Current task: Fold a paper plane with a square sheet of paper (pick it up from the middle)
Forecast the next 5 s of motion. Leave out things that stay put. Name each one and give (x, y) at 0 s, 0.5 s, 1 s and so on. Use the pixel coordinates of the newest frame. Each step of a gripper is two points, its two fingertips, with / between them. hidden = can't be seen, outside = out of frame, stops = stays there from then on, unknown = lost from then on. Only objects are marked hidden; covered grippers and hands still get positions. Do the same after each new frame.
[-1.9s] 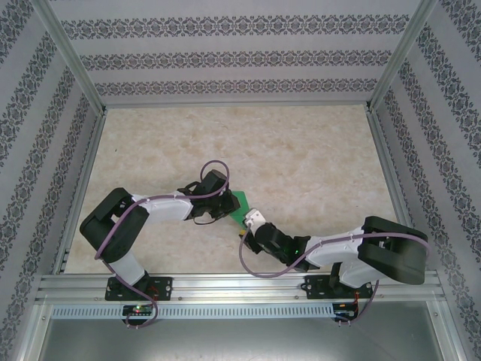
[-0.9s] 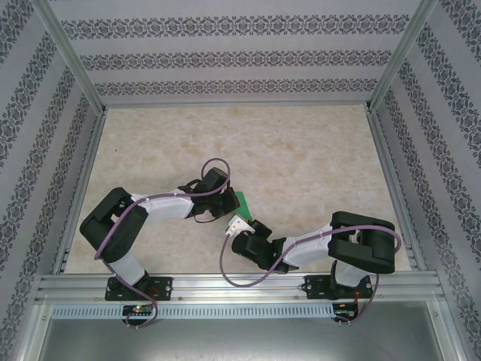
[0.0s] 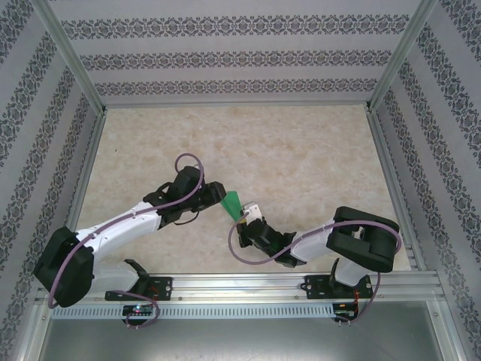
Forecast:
robot's left gripper: (213, 197)/(223, 192) (222, 203)/(230, 199) (227, 208)/(236, 204) (232, 207)/(241, 202) (234, 206)/(242, 202) (233, 205)/(241, 201) (228, 205)/(238, 200) (223, 198)/(234, 192) (227, 207)/(237, 202) (231, 205)/(241, 200) (231, 206)/(241, 201)

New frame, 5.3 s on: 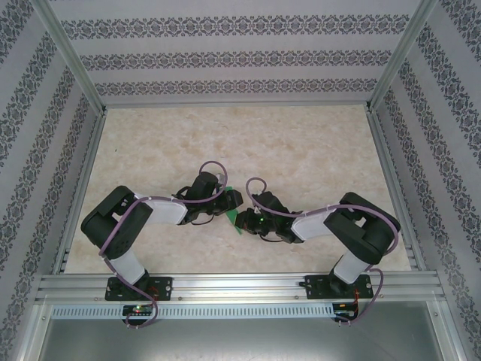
robot's left gripper: (231, 205)/(241, 201) (232, 205)/(241, 200) (232, 205)/(242, 200) (232, 205)/(242, 200) (232, 205)/(242, 201) (232, 205)/(242, 201) (232, 205)/(242, 201) (232, 205)/(242, 201) (233, 205)/(242, 201) (232, 205)/(243, 200) (225, 186)/(234, 183)
robot's right gripper: (235, 223)/(236, 224) (238, 227)/(239, 227) (243, 227)/(246, 228) (234, 219)/(234, 219) (231, 219)/(231, 219) (233, 223)/(233, 223) (235, 231)/(235, 231) (242, 231)/(242, 231) (231, 218)/(231, 218) stops

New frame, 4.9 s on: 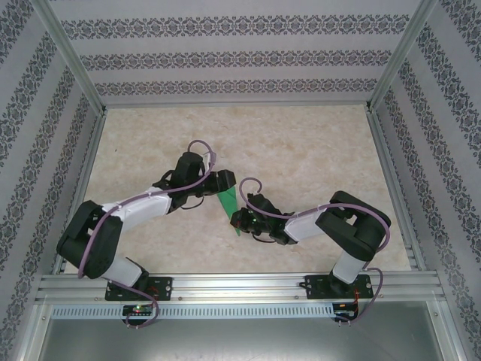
robot's left gripper: (225, 184)/(235, 180) (227, 201)/(231, 199) (227, 200)/(230, 198) (227, 198)/(229, 197) (223, 191)/(225, 189) (216, 180)/(219, 178) (207, 175)/(211, 173) (217, 197)/(221, 195) (224, 199)/(228, 197) (228, 202)/(231, 201) (228, 202)/(231, 201)

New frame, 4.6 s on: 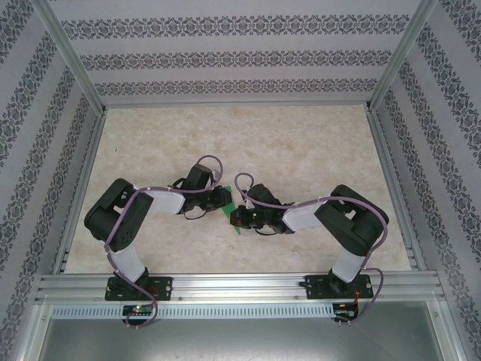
robot's left gripper: (228, 202)/(231, 201) (229, 202)/(232, 200) (229, 202)/(232, 201) (229, 203)/(232, 201) (229, 202)/(232, 201) (229, 202)/(232, 201) (229, 202)/(232, 201) (229, 202)/(234, 200) (229, 190)/(235, 188) (227, 204)/(231, 203) (226, 201)/(229, 199)
robot's right gripper: (230, 221)/(230, 221) (235, 225)/(235, 225) (236, 231)/(236, 231) (241, 234)/(241, 234) (232, 229)/(232, 229) (238, 236)/(238, 236) (229, 220)/(229, 220) (230, 225)/(230, 225) stops

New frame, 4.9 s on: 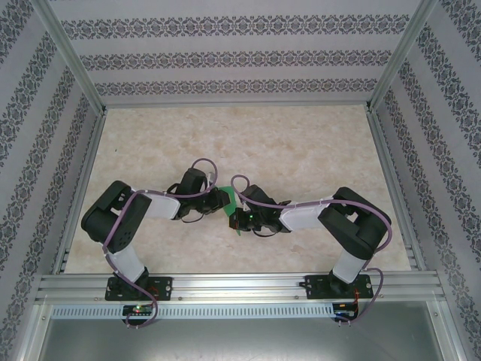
robot's left gripper: (226, 203)/(230, 201) (221, 194)/(224, 192) (218, 191)/(221, 189) (216, 190)/(220, 188) (212, 182)/(217, 180) (209, 185)/(214, 182) (222, 193)/(227, 191) (219, 191)/(224, 189) (213, 184)/(218, 182) (216, 177)/(221, 175) (229, 201)/(233, 199)

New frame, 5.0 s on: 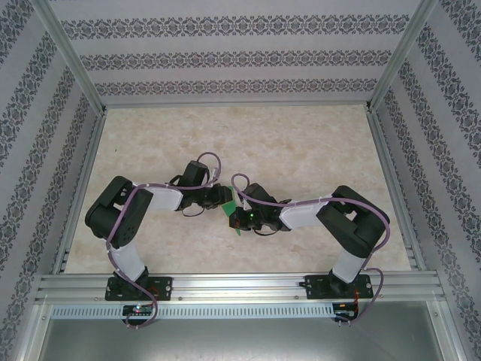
robot's left gripper: (229, 200)/(233, 198) (229, 201)/(232, 199) (228, 200)/(232, 198) (228, 200)/(232, 198) (229, 200)/(232, 198) (229, 200)/(232, 198) (228, 199)/(232, 198) (225, 187)/(233, 184) (212, 196)/(229, 192) (216, 196)/(234, 192) (220, 198)/(227, 197)
robot's right gripper: (230, 225)/(230, 225) (231, 226)/(231, 226) (232, 227)/(232, 227) (236, 235)/(236, 235) (229, 215)/(229, 215) (230, 224)/(230, 224) (240, 237)/(240, 237) (258, 203)/(264, 207) (259, 191)/(269, 197) (251, 187)/(261, 194) (252, 188)/(262, 195)

